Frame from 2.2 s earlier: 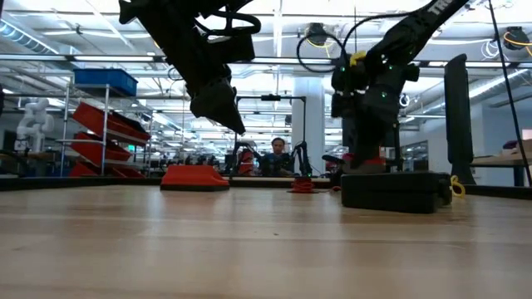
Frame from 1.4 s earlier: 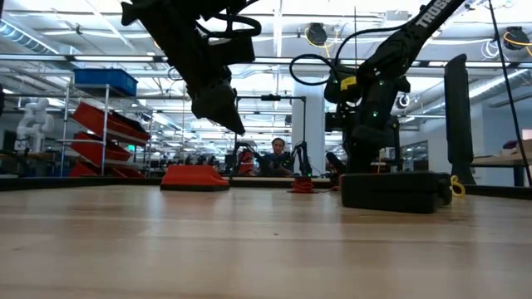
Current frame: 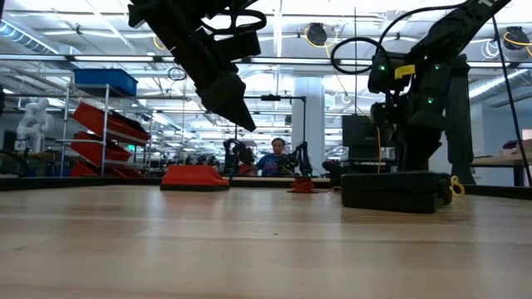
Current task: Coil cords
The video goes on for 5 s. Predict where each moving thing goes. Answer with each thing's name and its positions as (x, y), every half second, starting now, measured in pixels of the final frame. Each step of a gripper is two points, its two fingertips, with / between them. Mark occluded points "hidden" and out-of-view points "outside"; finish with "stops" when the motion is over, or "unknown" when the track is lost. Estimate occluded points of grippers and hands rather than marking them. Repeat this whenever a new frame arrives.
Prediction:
black plastic case: (396, 192) (396, 192) (396, 192) (396, 192) (396, 192) (396, 192) (396, 192) (486, 195) (509, 196) stops
robot's left gripper: (248, 119)/(252, 128) (249, 118)/(253, 128) (254, 127)/(258, 136) (277, 139)/(283, 143) (320, 179)/(329, 177) (315, 176)/(320, 174) (261, 133)/(261, 135) (248, 125)/(246, 126) stops
robot's right gripper: (405, 179)/(400, 180) (401, 178)/(399, 178) (400, 165)/(400, 165) (404, 157)/(402, 157) (403, 148)/(397, 152) (368, 118)/(361, 126) (351, 167)/(347, 171) (441, 176)/(431, 181) (413, 150)/(407, 149) (395, 176)/(392, 171) (390, 184)/(390, 178)

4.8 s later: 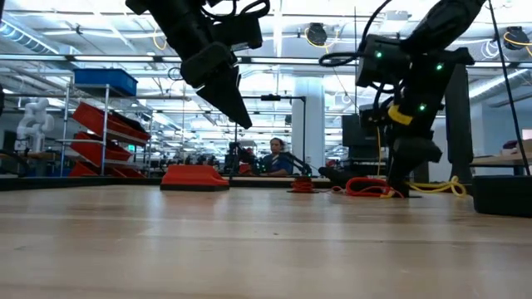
black spool: (402, 189) (398, 186) (404, 187) (409, 188) (411, 188) (412, 188) (407, 186) (399, 184) (387, 149) (388, 108) (385, 86)
yellow cord: (432, 188) (431, 187) (434, 186) (438, 186) (439, 186) (439, 186) (437, 185) (433, 184) (420, 171) (413, 158) (408, 153)
red cord bundle: (367, 188) (368, 188) (370, 188) (371, 188) (371, 188) (371, 188) (367, 187) (363, 187) (347, 187) stops
robot's left gripper: (248, 123)/(248, 126) (248, 123)/(248, 126) (248, 123)/(247, 126) (248, 123)/(247, 126) (249, 122)/(248, 125) (249, 122)/(249, 125) (249, 122)/(249, 125) (249, 122)/(249, 125) (252, 121)/(251, 124) (304, 79)/(306, 72) (318, 82)/(320, 73)
robot's right gripper: (393, 184)/(391, 178) (390, 180)/(390, 178) (405, 167)/(405, 167) (418, 156)/(418, 155) (416, 182)/(414, 171) (407, 183)/(407, 173) (409, 182)/(410, 178) (398, 172)/(398, 172) (369, 125)/(369, 125) (383, 90)/(383, 90) (374, 71)/(374, 71)

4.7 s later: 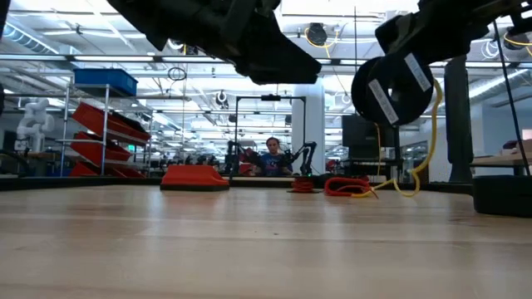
black spool: (392, 90) (378, 83) (366, 76) (362, 72) (363, 73) (363, 73) (356, 67) (348, 61) (347, 65) (350, 75) (344, 66)
yellow cord: (411, 154) (405, 152) (399, 150) (397, 149) (398, 149) (397, 148) (392, 146) (386, 144) (386, 145) (389, 148) (385, 144)
robot's left gripper: (315, 79)/(317, 70) (315, 83)/(320, 77) (313, 87)/(318, 81) (313, 87)/(318, 81) (313, 87)/(319, 81) (313, 87)/(319, 81) (315, 82)/(321, 76) (321, 73)/(327, 57) (322, 68)/(327, 59) (326, 56)/(329, 44) (324, 62)/(328, 49)
robot's right gripper: (379, 71)/(379, 71) (358, 60)/(358, 60) (356, 62)/(356, 62) (354, 59)/(354, 59) (354, 59)/(354, 59) (355, 61)/(355, 61) (355, 60)/(355, 60) (347, 49)/(347, 49) (335, 48)/(335, 48) (343, 64)/(343, 64) (337, 52)/(337, 52)

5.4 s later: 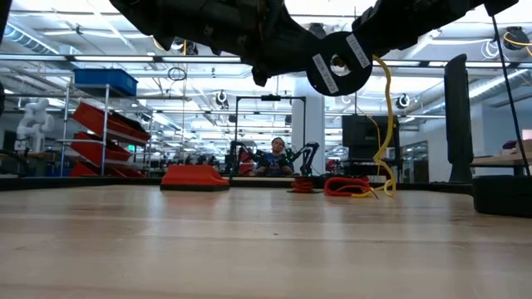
black spool: (339, 64) (336, 69) (335, 65) (330, 7) hidden hidden hidden hidden (323, 4) (321, 7) (318, 36)
yellow cord: (383, 142) (381, 144) (380, 142) (373, 112) (370, 108) (370, 107) (371, 108) (360, 118) (352, 130) (350, 133) (349, 144)
robot's left gripper: (323, 64)/(326, 54) (325, 59)/(325, 59) (323, 55)/(323, 55) (315, 1)/(315, 1) outside outside outside outside outside outside (307, 26)/(307, 26)
robot's right gripper: (334, 47)/(334, 47) (333, 49)/(333, 49) (370, 59)/(367, 61) (376, 62)/(375, 62) (368, 48)/(369, 47) (360, 43)/(362, 42) (357, 36)/(357, 36) (335, 44)/(335, 44) (316, 35)/(316, 35) (309, 31)/(309, 31) (305, 17)/(305, 17)

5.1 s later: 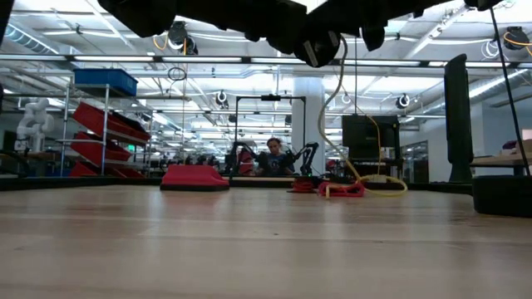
black spool: (317, 43) (310, 37) (309, 37) (309, 37) (309, 36) (311, 36) (316, 22) (317, 34) (318, 40) (321, 43) (320, 47)
yellow cord: (349, 147) (347, 145) (347, 145) (347, 145) (347, 145) (346, 144) (338, 142) (320, 143) (319, 146) (323, 149) (328, 153)
robot's left gripper: (306, 28)/(306, 28) (299, 23)/(299, 23) (298, 23)/(298, 23) (297, 23)/(297, 23) (297, 22)/(297, 22) (298, 22)/(298, 22) (301, 8)/(301, 8) (301, 24)/(301, 24) (304, 34)/(304, 34) (308, 31)/(308, 31) (310, 34)/(310, 34)
robot's right gripper: (306, 21)/(306, 22) (342, 90)/(343, 90) (325, 129)/(331, 123) (320, 121)/(324, 116) (321, 122)/(324, 119) (318, 116)/(318, 116) (307, 126)/(307, 126) (285, 115)/(285, 115) (297, 85)/(297, 85) (299, 91)/(299, 91) (303, 98)/(303, 98)

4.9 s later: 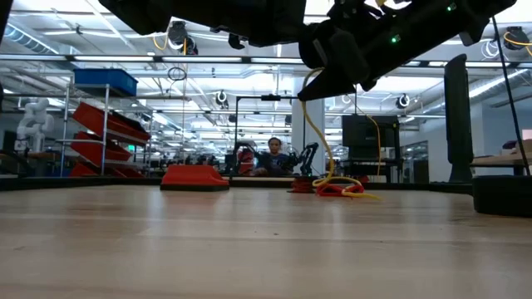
black spool: (322, 46) (307, 60) (306, 61) (311, 44) (312, 30) (310, 25) (306, 27) (296, 59) (286, 91) (293, 80) (303, 63)
yellow cord: (327, 152) (328, 149) (329, 148) (328, 151) (327, 153) (331, 157) (334, 161) (335, 162) (335, 164) (330, 160) (326, 156)
robot's left gripper: (311, 34)/(311, 34) (296, 49)/(296, 49) (293, 52)/(293, 52) (298, 33)/(298, 33) (301, 17)/(301, 17) outside (287, 19)/(287, 19) (261, 75)/(261, 75) (278, 83)/(278, 83) (290, 55)/(290, 55) (292, 51)/(292, 51)
robot's right gripper: (302, 96)/(302, 96) (303, 64)/(303, 64) (296, 39)/(296, 39) (294, 62)/(294, 62) (291, 81)/(291, 81) (297, 101)/(297, 101) (313, 124)/(313, 124) (311, 110)/(311, 110) (303, 81)/(303, 81) (296, 69)/(296, 69) (302, 58)/(302, 58)

